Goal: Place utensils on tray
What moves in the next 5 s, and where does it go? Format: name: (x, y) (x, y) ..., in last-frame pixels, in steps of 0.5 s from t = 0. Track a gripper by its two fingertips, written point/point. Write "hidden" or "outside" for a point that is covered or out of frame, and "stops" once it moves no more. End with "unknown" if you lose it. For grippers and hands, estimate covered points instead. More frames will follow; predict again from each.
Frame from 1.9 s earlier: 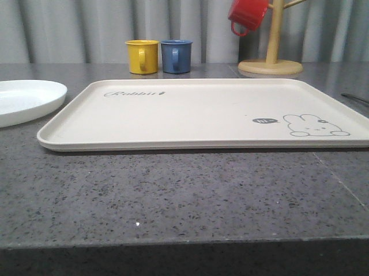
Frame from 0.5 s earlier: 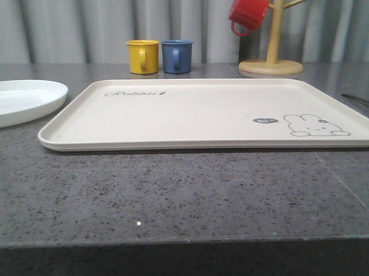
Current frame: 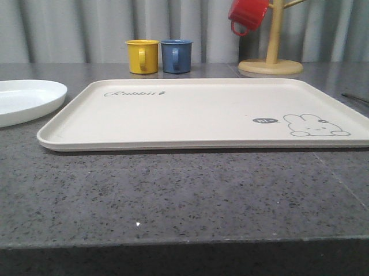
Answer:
white plate: (7, 103) (7, 103) (7, 103) (7, 103) (7, 103) (13, 94) (28, 55) (98, 81) (140, 105) (141, 112) (141, 112)
left gripper: outside outside outside outside outside outside outside outside (97, 86)/(85, 92) (101, 55)/(82, 63) (101, 14)/(79, 21)

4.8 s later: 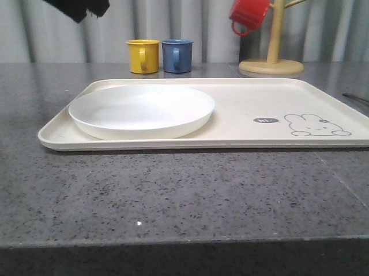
metal fork: (359, 100) (359, 100) (359, 100) (359, 100) (359, 100) (358, 100) (353, 85) (316, 74) (262, 105) (257, 111) (257, 111)
right gripper: outside outside outside outside outside (366, 110)/(368, 110) outside (315, 78)/(324, 80) (252, 103)/(260, 103) (251, 92)/(273, 92) outside

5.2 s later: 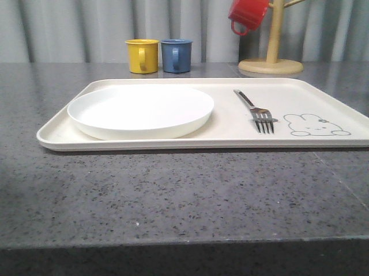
pair of metal chopsticks: hidden hidden hidden hidden (299, 86) (291, 111) stops
right gripper: outside outside outside outside (303, 93)/(314, 95) (307, 103)/(318, 104) (363, 52)/(368, 52) outside outside outside outside

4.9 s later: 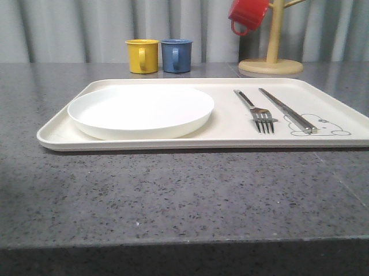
metal spoon: hidden (358, 69) (322, 108) (324, 110) stops
right gripper: outside (355, 74)/(364, 77) (310, 106)/(318, 109) outside outside outside outside outside outside outside outside

